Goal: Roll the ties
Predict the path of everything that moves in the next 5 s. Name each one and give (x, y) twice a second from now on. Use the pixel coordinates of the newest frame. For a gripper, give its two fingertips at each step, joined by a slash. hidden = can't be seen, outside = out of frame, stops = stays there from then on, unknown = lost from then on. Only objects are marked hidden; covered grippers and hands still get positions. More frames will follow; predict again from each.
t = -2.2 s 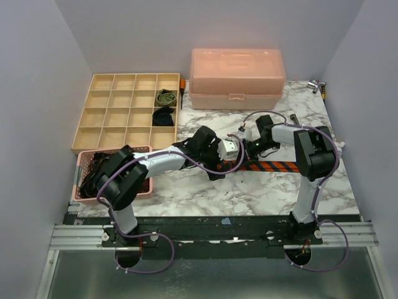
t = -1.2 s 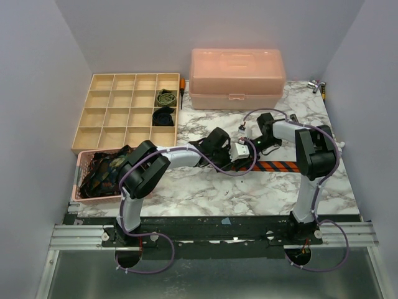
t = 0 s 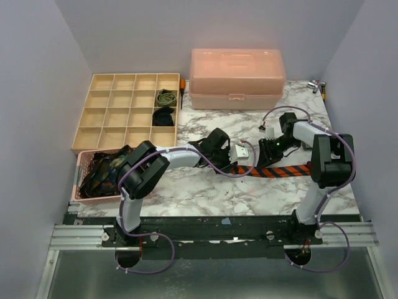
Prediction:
robot's left gripper: (229, 169)/(230, 173) (229, 171)/(230, 176) (228, 173)/(230, 177) (227, 173)/(229, 177) (227, 173)/(229, 177) (227, 173)/(229, 178) (226, 172)/(229, 181) (225, 172)/(226, 178) (224, 171)/(227, 180) (222, 170)/(226, 177) (229, 178)/(231, 178)
robot's right gripper: (258, 167)/(262, 167) (267, 170)/(277, 164) (275, 173)/(285, 165) (262, 157)/(268, 154) (239, 171)/(243, 172) (235, 173)/(238, 174) stops

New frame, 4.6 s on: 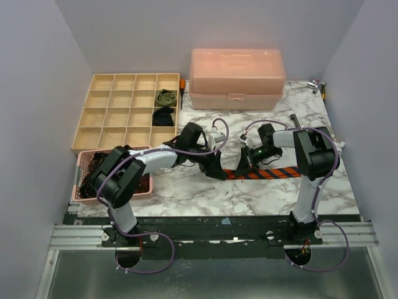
robot's left gripper: (223, 174)/(227, 178) (229, 177)/(232, 177) (227, 181)/(230, 179) (213, 152)/(221, 167) (195, 162)/(198, 185) (209, 171)/(208, 195) (219, 171)/(220, 188) (226, 167)/(227, 181) (225, 169)/(225, 176) (222, 170)/(222, 177) (216, 165)/(219, 179)

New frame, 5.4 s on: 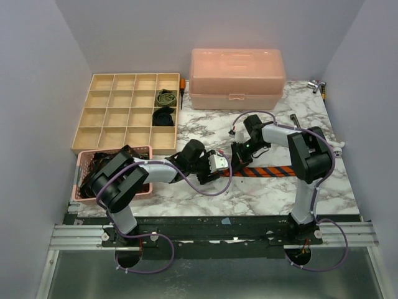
robot's left gripper: (215, 166)/(217, 179) (224, 166)/(225, 174) (228, 168)/(229, 176) (226, 170)/(226, 175) (225, 169)/(226, 175) (222, 163)/(224, 179) (230, 159)/(232, 177) (226, 170)/(226, 177) (221, 166)/(222, 178) (220, 169)/(221, 179) (232, 166)/(233, 174)

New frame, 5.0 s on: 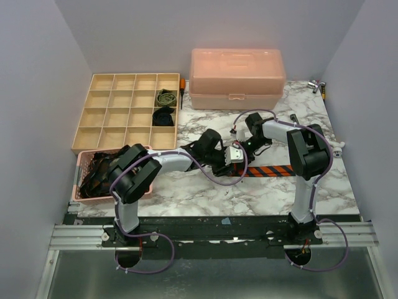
robot's left gripper: (232, 166)/(233, 174) (231, 168)/(232, 175) (222, 166)/(223, 180) (230, 166)/(231, 174) (232, 167)/(233, 175) (232, 168)/(232, 175) (232, 168)/(232, 175) (232, 168)/(232, 175) (224, 165)/(225, 181) (228, 166)/(230, 182) (230, 171)/(230, 174)

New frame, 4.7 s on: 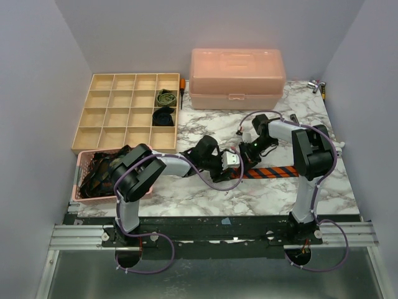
robot's left gripper: (229, 167)/(231, 179) (230, 171)/(230, 174) (225, 167)/(226, 179) (229, 171)/(229, 177) (239, 169)/(239, 176) (238, 169)/(238, 174) (238, 169)/(238, 174) (239, 169)/(239, 173) (239, 168)/(239, 172) (239, 166)/(239, 174) (232, 166)/(234, 186)
robot's right gripper: (240, 172)/(240, 172) (239, 170)/(239, 170) (240, 174)/(240, 174) (239, 175)/(239, 175) (239, 175)/(239, 175) (239, 175)/(239, 175) (241, 173)/(243, 173) (244, 170)/(249, 171) (243, 166)/(249, 168) (248, 170)/(248, 170) (247, 174)/(247, 174)

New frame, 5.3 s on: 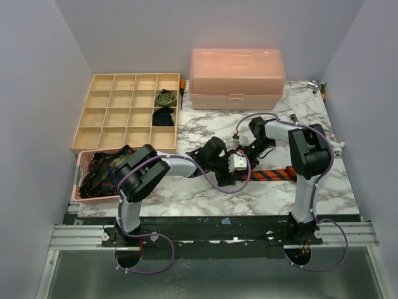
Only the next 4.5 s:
robot's left gripper: (235, 168)/(236, 183) (229, 173)/(230, 180) (219, 169)/(221, 184) (225, 172)/(227, 184) (237, 172)/(238, 181) (235, 173)/(236, 180) (234, 173)/(235, 179) (233, 171)/(234, 178) (232, 171)/(233, 178) (232, 167)/(233, 179)
robot's right gripper: (238, 176)/(238, 176) (233, 174)/(236, 174) (236, 176)/(236, 176) (237, 176)/(237, 176) (237, 176)/(237, 176) (237, 176)/(237, 176) (234, 168)/(239, 169) (230, 172)/(234, 174) (232, 173)/(232, 173) (236, 174)/(236, 174)

